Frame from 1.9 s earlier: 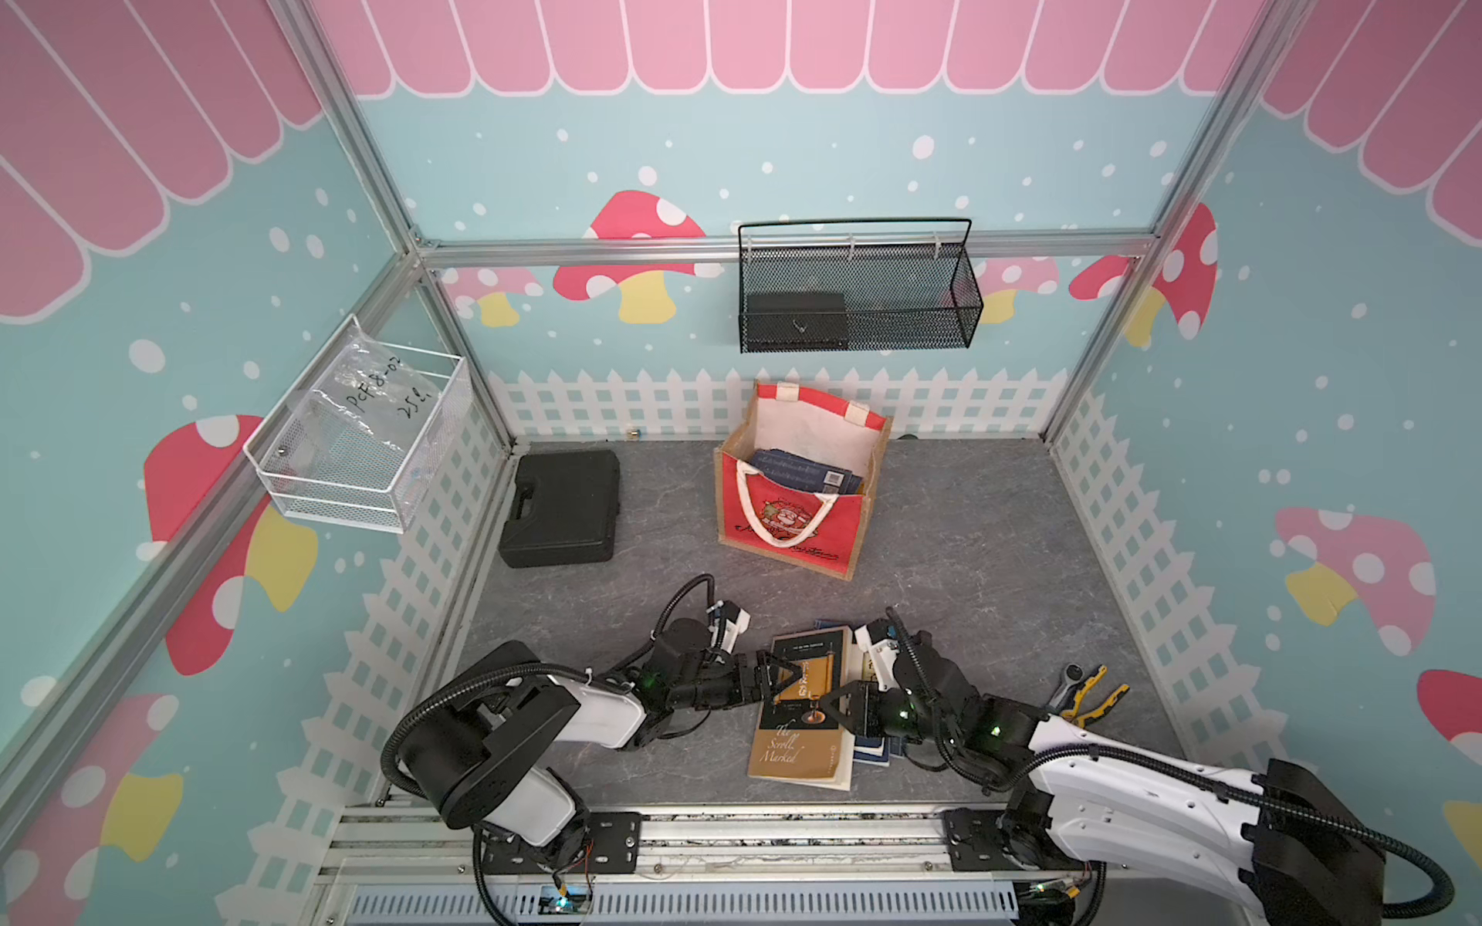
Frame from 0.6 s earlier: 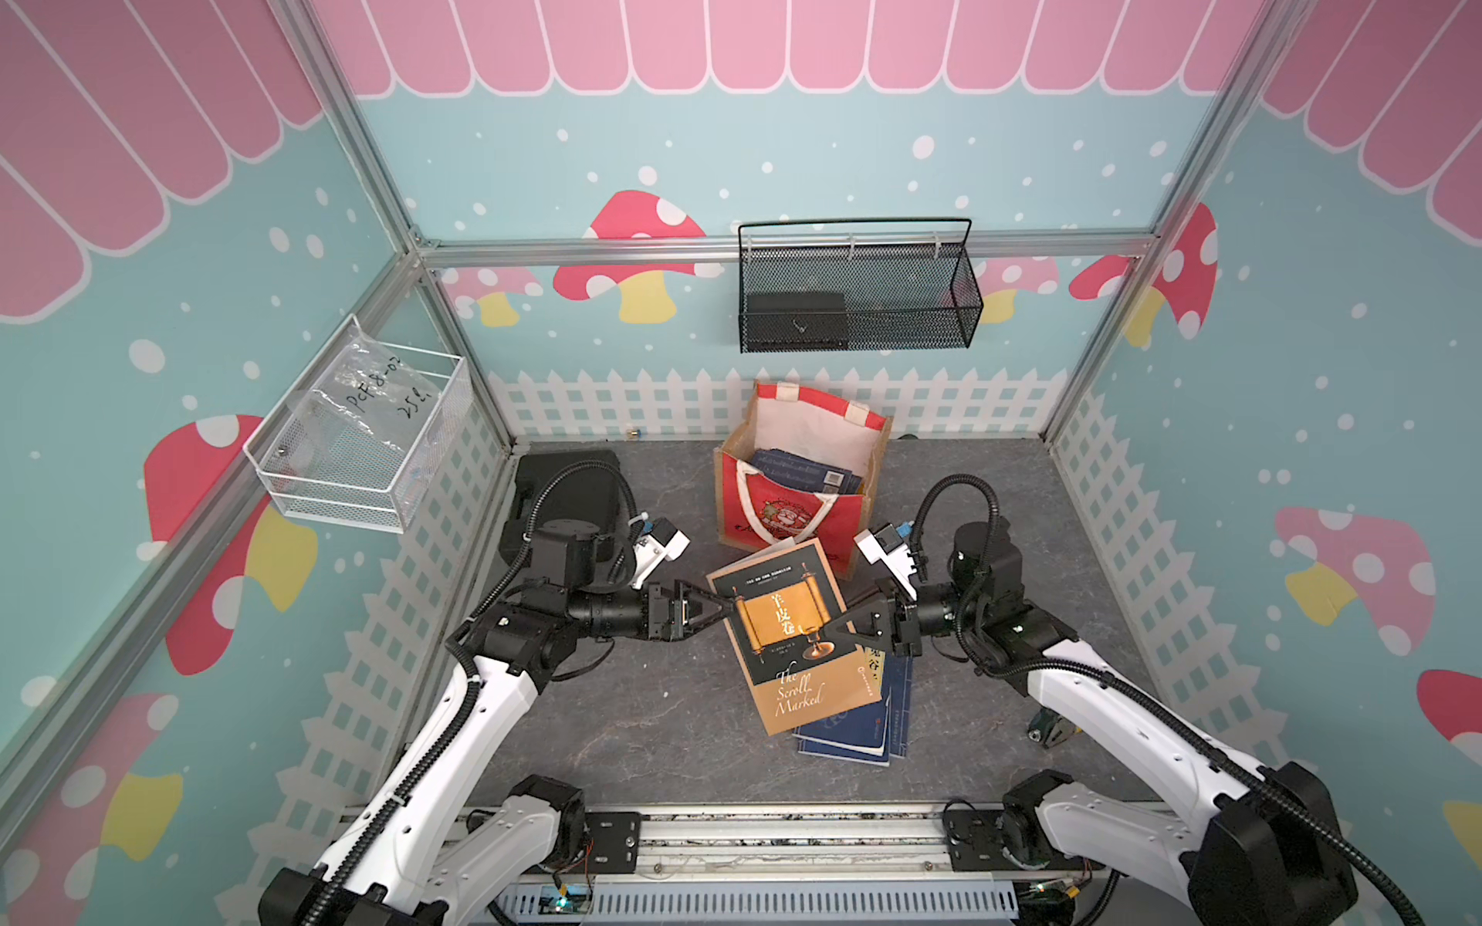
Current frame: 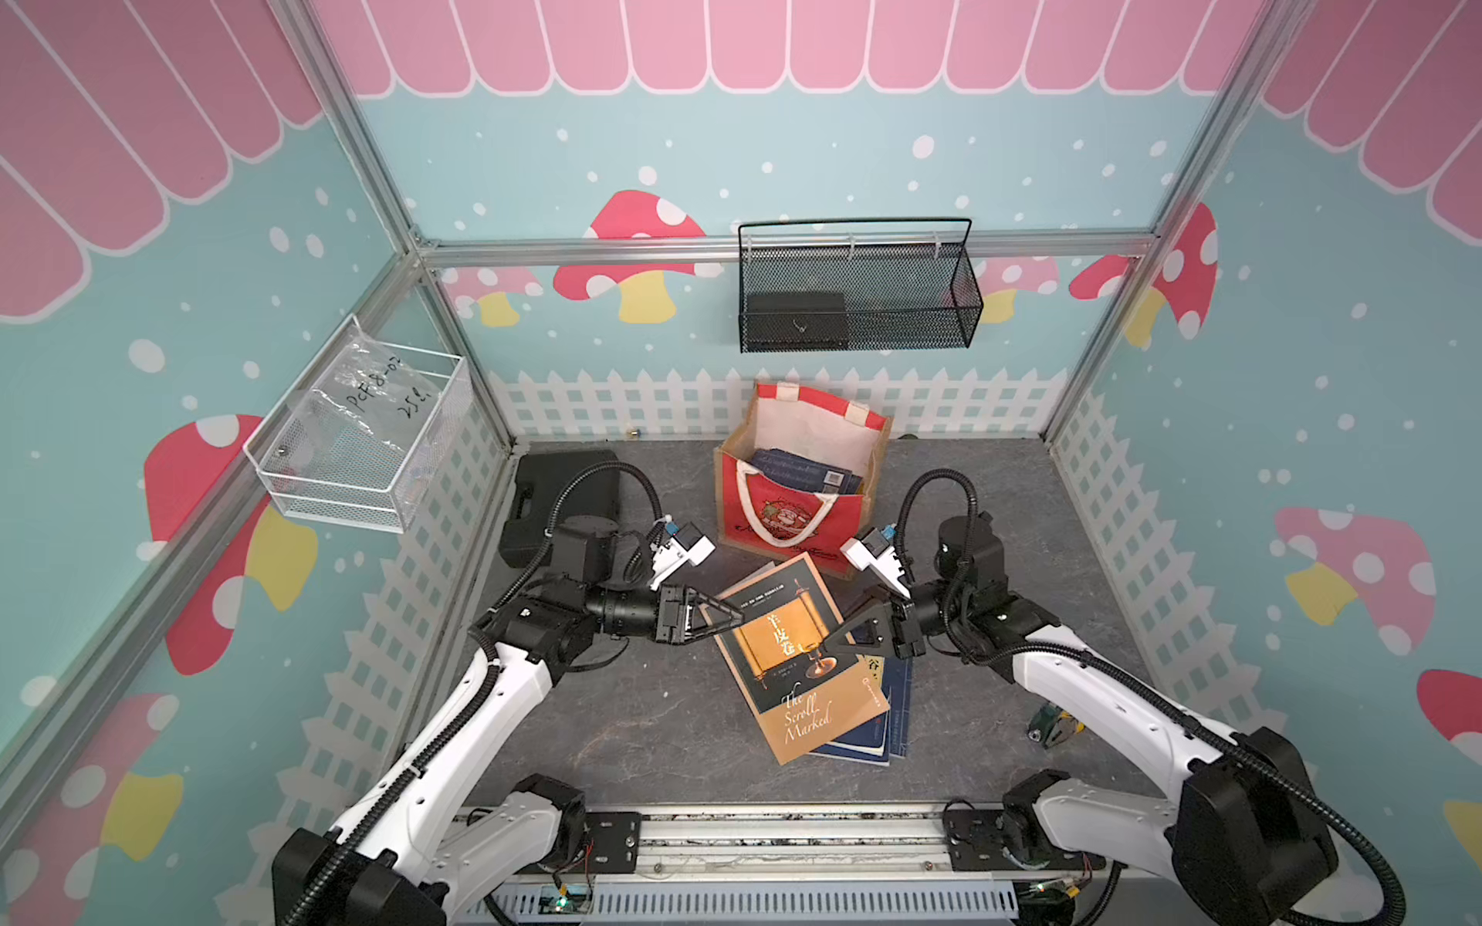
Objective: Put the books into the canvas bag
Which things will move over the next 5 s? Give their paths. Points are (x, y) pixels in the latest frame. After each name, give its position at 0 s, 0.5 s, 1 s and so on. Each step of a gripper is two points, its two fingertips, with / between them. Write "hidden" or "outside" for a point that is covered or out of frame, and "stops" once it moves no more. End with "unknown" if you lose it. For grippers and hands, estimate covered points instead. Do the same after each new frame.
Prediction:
orange and black book: (801, 657) (785, 646) (748, 558) (743, 517) (745, 503) (741, 514) (728, 517) (733, 514) (746, 514) (750, 494) (771, 471)
robot's left gripper: (732, 618)/(740, 619) (729, 609)/(732, 610) (689, 560)/(692, 561) (686, 527)/(688, 529) (674, 518)/(675, 521) (675, 536)/(678, 538) (657, 539)/(660, 540) (675, 532)/(676, 533) (678, 532)/(679, 534) (680, 531)/(681, 533) (668, 534)/(688, 550)
robot's right gripper: (825, 643)/(821, 640) (813, 632)/(811, 619) (817, 611)/(837, 602) (819, 576)/(825, 574) (813, 549)/(808, 546) (822, 546)/(822, 539) (828, 550)/(841, 548) (811, 548)/(815, 543) (816, 533)/(806, 525) (814, 524)/(812, 522) (850, 439)/(850, 440)

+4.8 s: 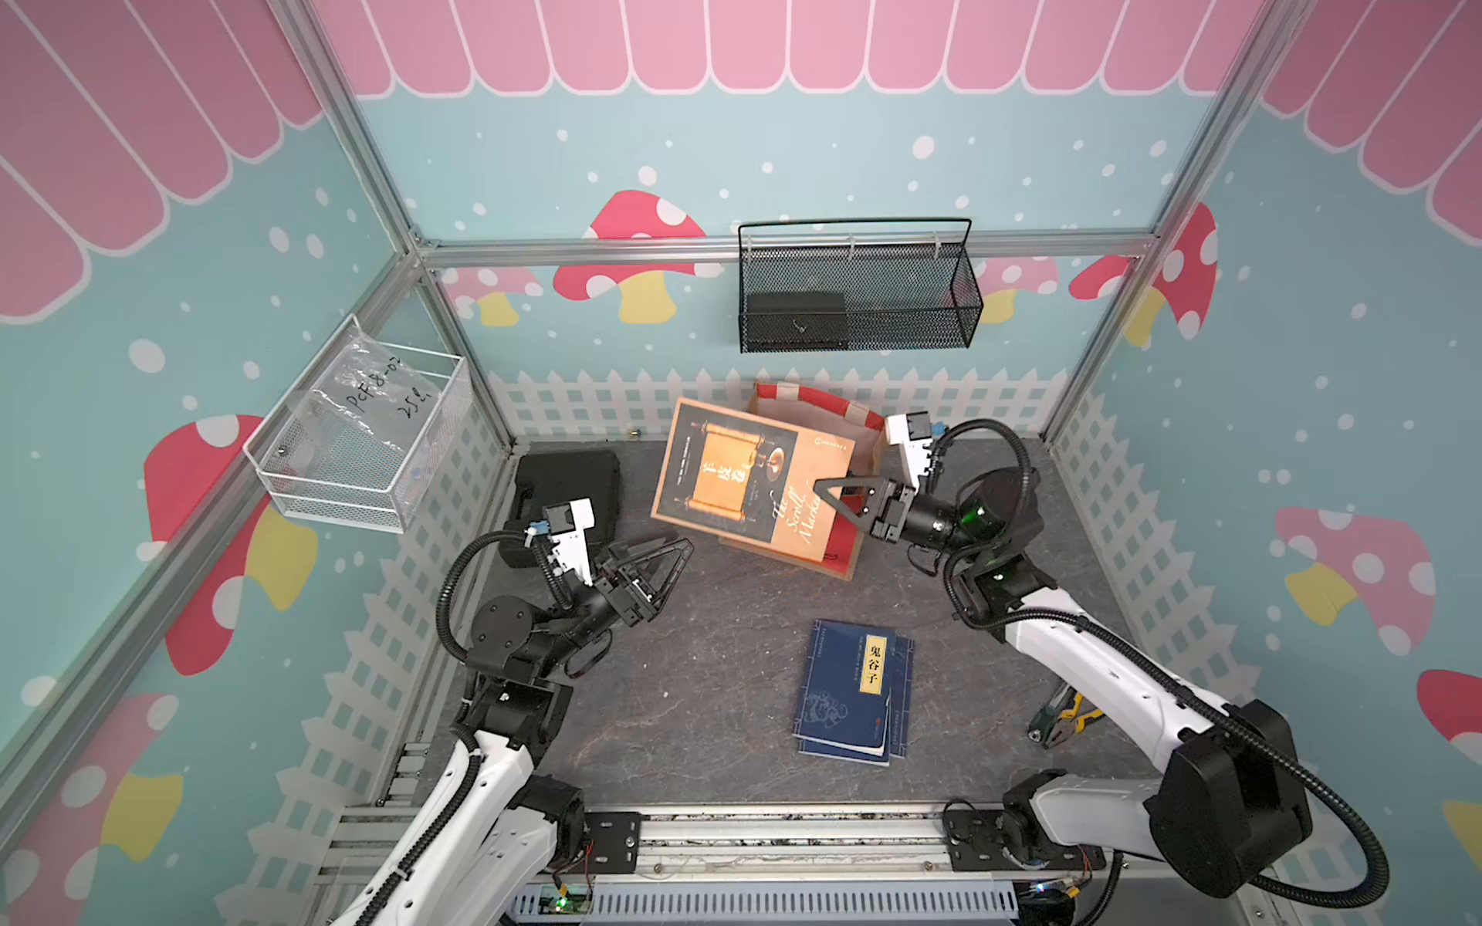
orange and black book: (753, 482) (808, 450) (822, 444) (810, 446) (801, 462) (792, 477) stops
robot's left gripper: (675, 531)/(690, 544) (659, 543)/(686, 556) (651, 541)/(680, 555) (646, 540)/(676, 557) (646, 540)/(676, 557) (683, 555)/(712, 567) (744, 612)/(780, 621) (777, 653)/(820, 659) (796, 662)/(835, 664) (800, 661)/(838, 662) (818, 656)/(828, 656)
robot's right gripper: (817, 484)/(817, 484) (869, 408)/(872, 411) (855, 432)/(860, 437) (836, 432)/(840, 437) (827, 419)/(850, 444) (831, 410)/(867, 434) (862, 532)/(906, 540) (870, 648)/(914, 658) (856, 654)/(893, 661) (842, 653)/(877, 659) (835, 655)/(868, 660)

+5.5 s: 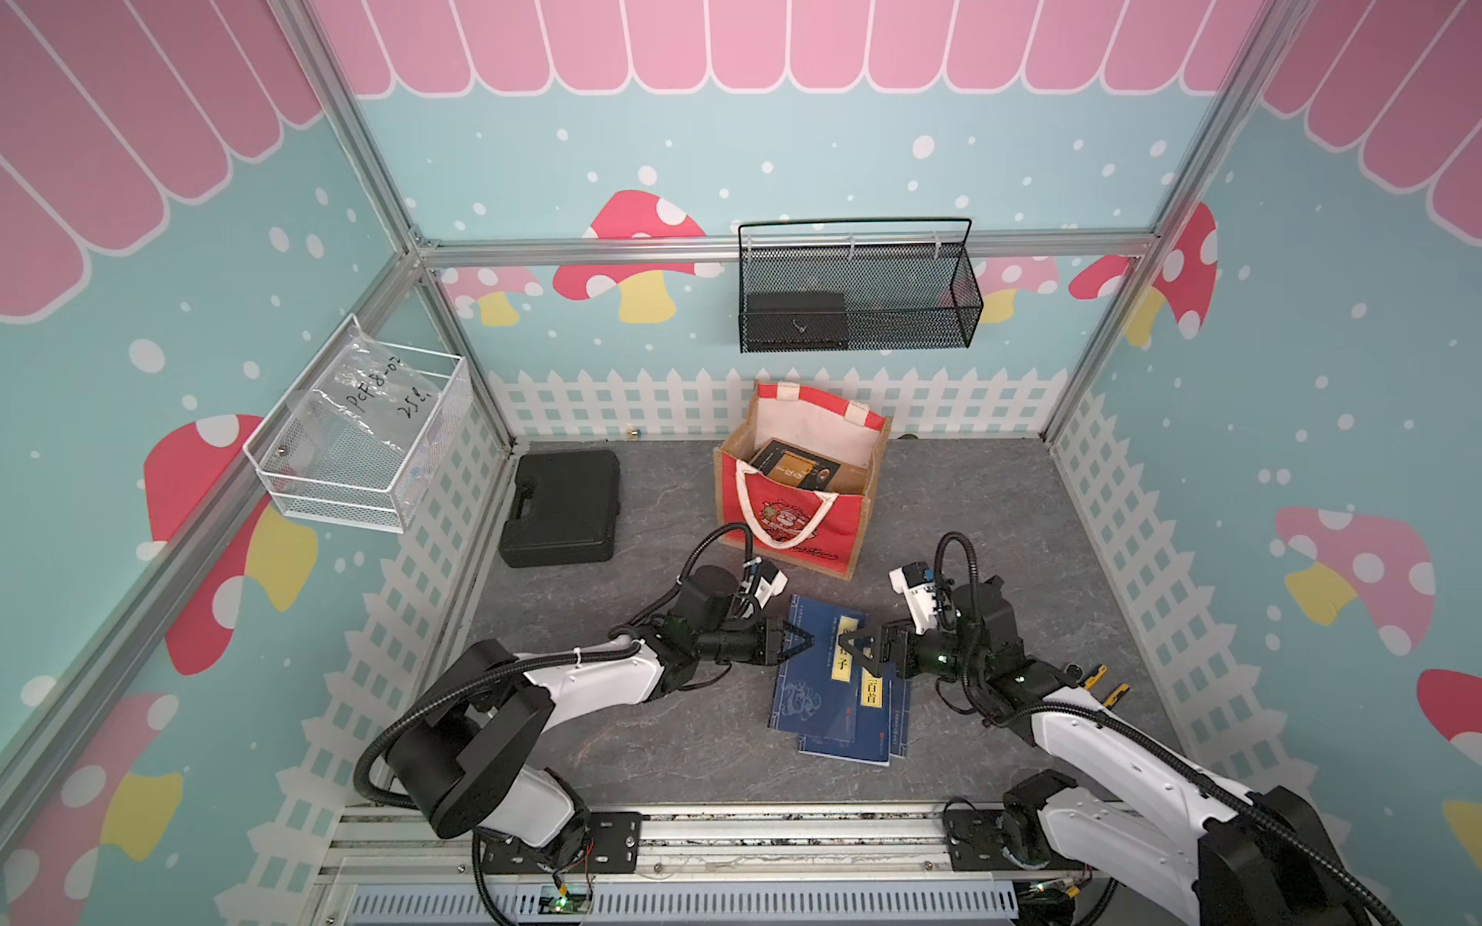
blue book with yellow label: (822, 664) (802, 676) (769, 714) (769, 707) (771, 655) (804, 464) (815, 427) (802, 452) (801, 465) (794, 477) (794, 477)
robot's left gripper: (809, 641)/(812, 641) (805, 641)/(808, 643) (778, 677)/(780, 680) (779, 680)/(781, 684) (736, 619)/(769, 649) (658, 559)/(705, 582) (652, 555)/(700, 576) (655, 551)/(702, 568) (680, 567)/(722, 573) (718, 591)/(763, 596) (743, 611)/(793, 621)
robot's right gripper: (840, 639)/(872, 632) (852, 620)/(879, 582) (837, 675)/(829, 630) (808, 677)/(805, 662) (808, 625)/(809, 622) (850, 439)/(853, 437) (850, 422)/(853, 424) (823, 442)/(826, 445) (815, 429)/(838, 447) (819, 416)/(861, 435) (864, 547)/(916, 554)

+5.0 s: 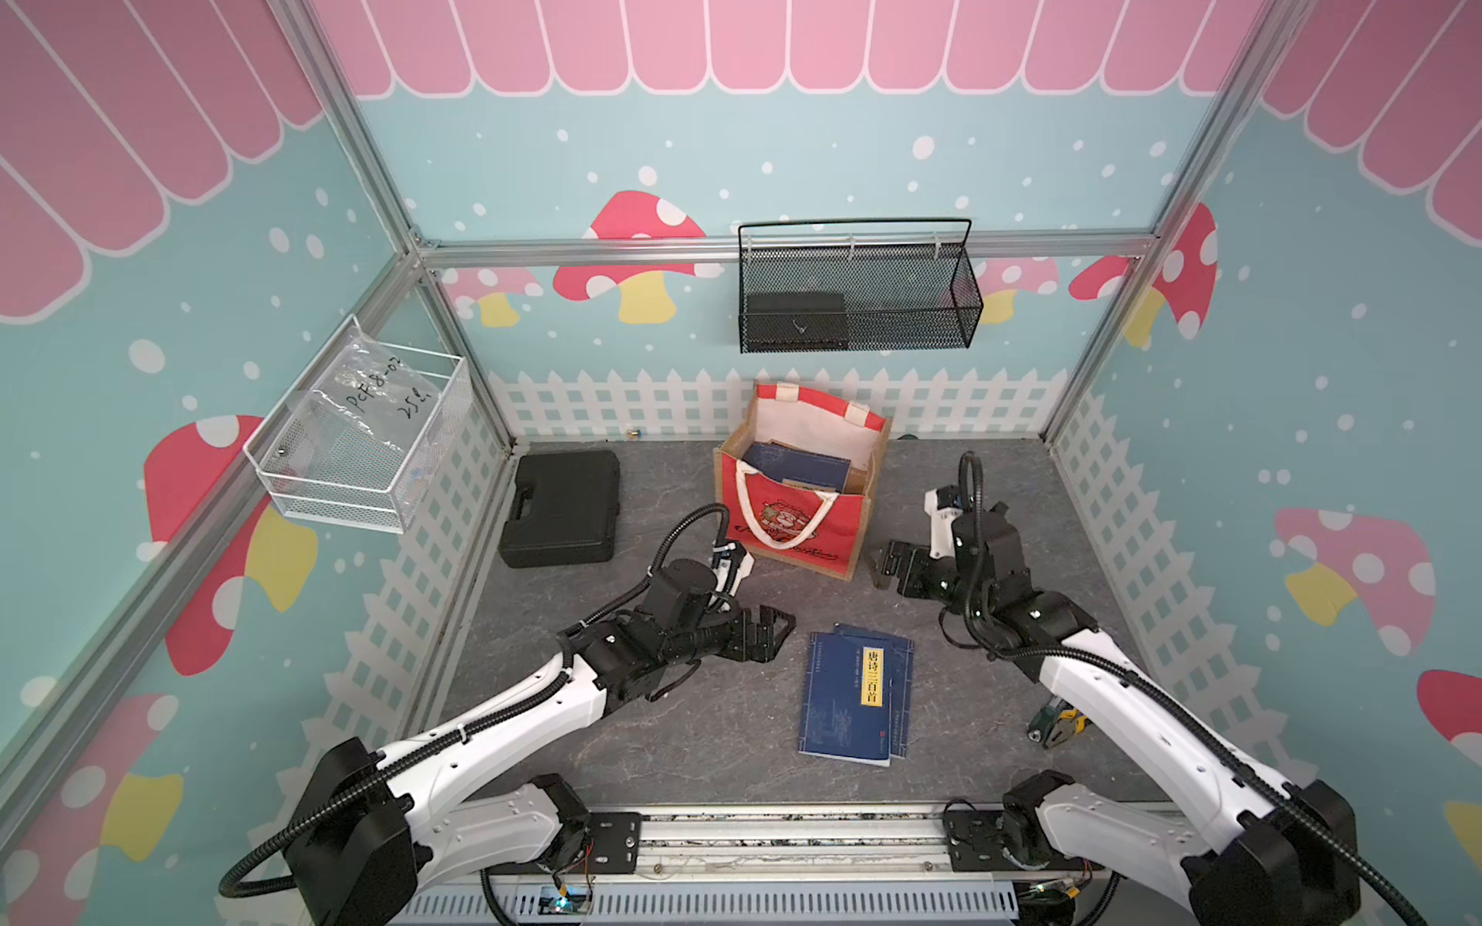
blue book with yellow label: (848, 697) (848, 697) (848, 697) (848, 697) (848, 697) (848, 697) (841, 695) (824, 692) (823, 691) (804, 681) (781, 680)
robot's left gripper: (743, 611)/(793, 621) (759, 627)/(811, 640) (751, 645)/(805, 653) (755, 645)/(807, 652) (755, 649)/(808, 656) (769, 654)/(820, 662) (806, 657)/(850, 665) (804, 652)/(840, 653) (807, 658)/(810, 658) (810, 624)/(813, 625) (789, 628)/(792, 631)
robot's right gripper: (864, 547)/(916, 554) (864, 644)/(916, 647) (870, 658)/(922, 662) (877, 662)/(931, 669) (888, 655)/(940, 666) (873, 666)/(919, 673) (851, 665)/(887, 671) (843, 657)/(868, 669) (847, 656)/(871, 668) (872, 619)/(899, 614) (890, 595)/(918, 576)

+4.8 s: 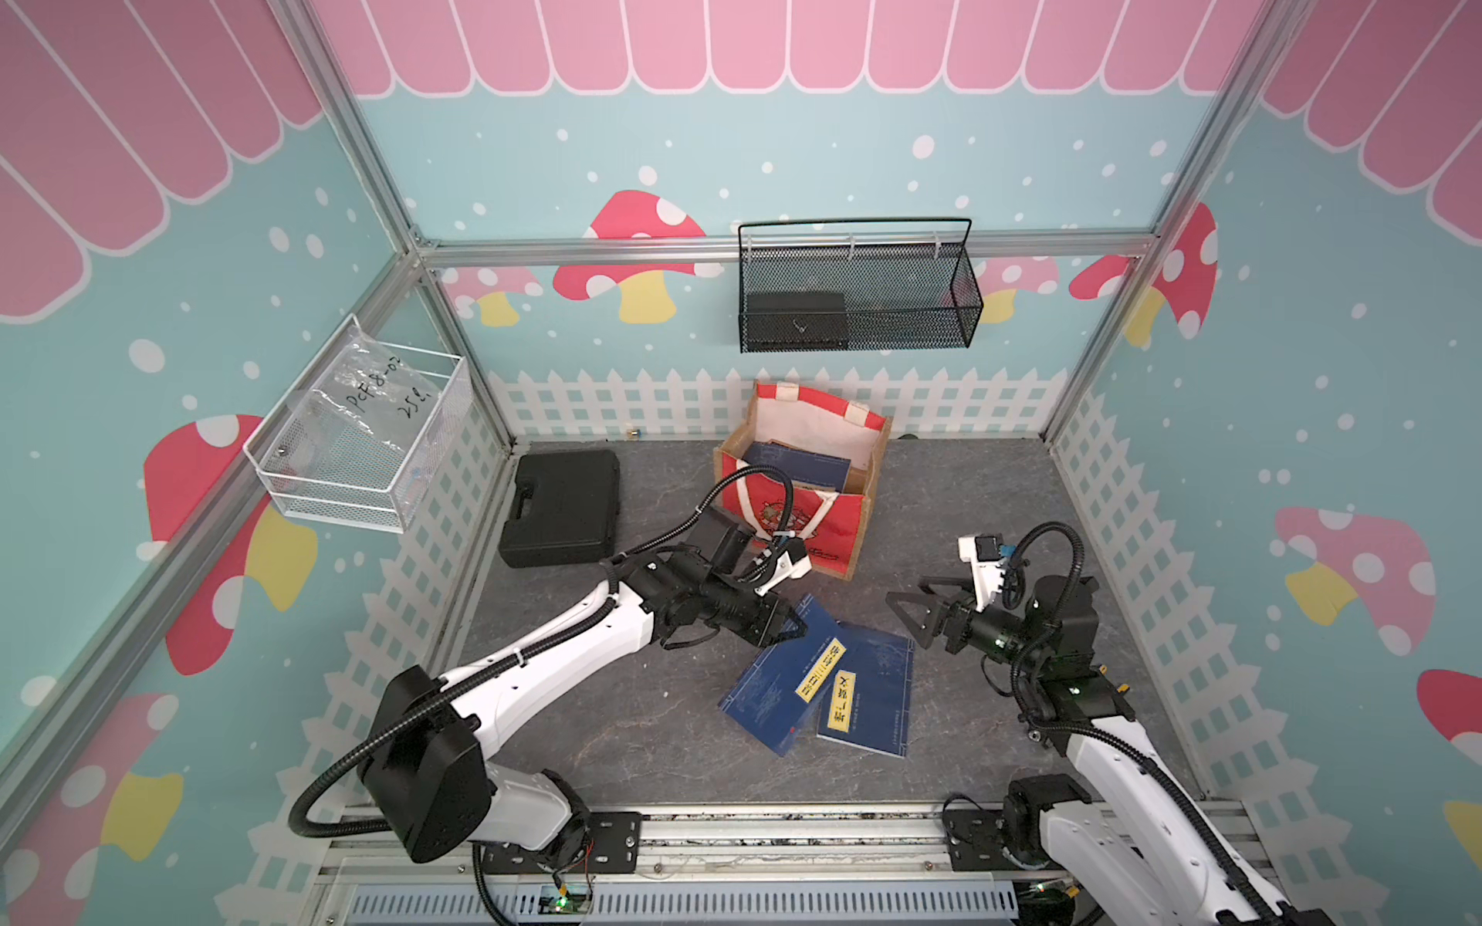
blue book with yellow label: (785, 674) (776, 689) (769, 696) (770, 667) (771, 639) (799, 451) (813, 426) (801, 454) (799, 465) stops
robot's left gripper: (799, 627)/(803, 629) (782, 642)/(785, 645) (788, 651)/(790, 654) (786, 650)/(788, 653) (758, 610)/(782, 636) (650, 563)/(702, 582) (638, 567)/(692, 585) (635, 567)/(690, 585) (639, 568)/(694, 587) (697, 588)/(743, 607) (760, 615)/(806, 635)
robot's right gripper: (888, 596)/(917, 582) (886, 604)/(903, 576) (840, 662)/(836, 624) (814, 658)/(812, 651) (819, 609)/(819, 605) (853, 443)/(855, 442) (849, 417)/(853, 419) (830, 447)/(834, 450) (828, 447)/(839, 456) (825, 429)/(856, 448) (864, 470)/(917, 484)

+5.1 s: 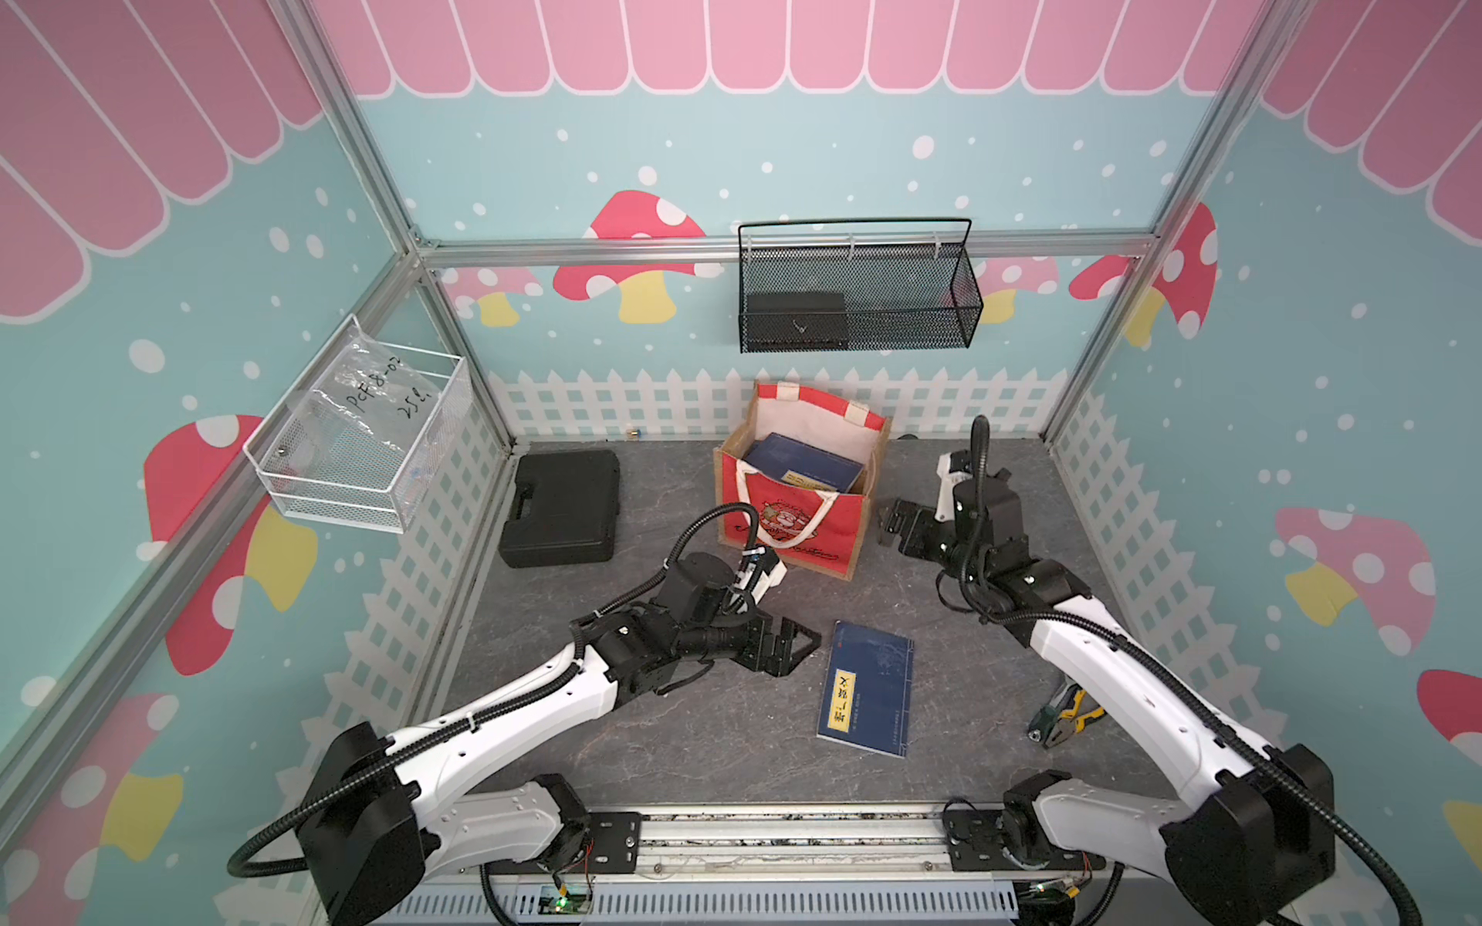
blue book with yellow label: (866, 688) (866, 688) (866, 688) (867, 688) (872, 689) (860, 680) (848, 672) (832, 664) (807, 692) (796, 699) (797, 685)
robot's left gripper: (772, 621)/(818, 640) (809, 645)/(856, 659) (818, 661)/(864, 670) (834, 666)/(869, 671) (845, 669)/(853, 670) (850, 665)/(851, 666) (833, 641)/(834, 642) (815, 632)/(816, 633) (795, 660)/(796, 661) (788, 667)/(789, 669) (774, 636)/(794, 672)
robot's right gripper: (874, 504)/(927, 517) (884, 651)/(935, 665) (883, 675)/(931, 691) (872, 674)/(915, 689) (873, 672)/(915, 688) (875, 671)/(916, 686) (894, 626)/(936, 629) (887, 642)/(908, 609) (873, 659)/(880, 623) (842, 670)/(847, 650) (839, 644)/(840, 641)

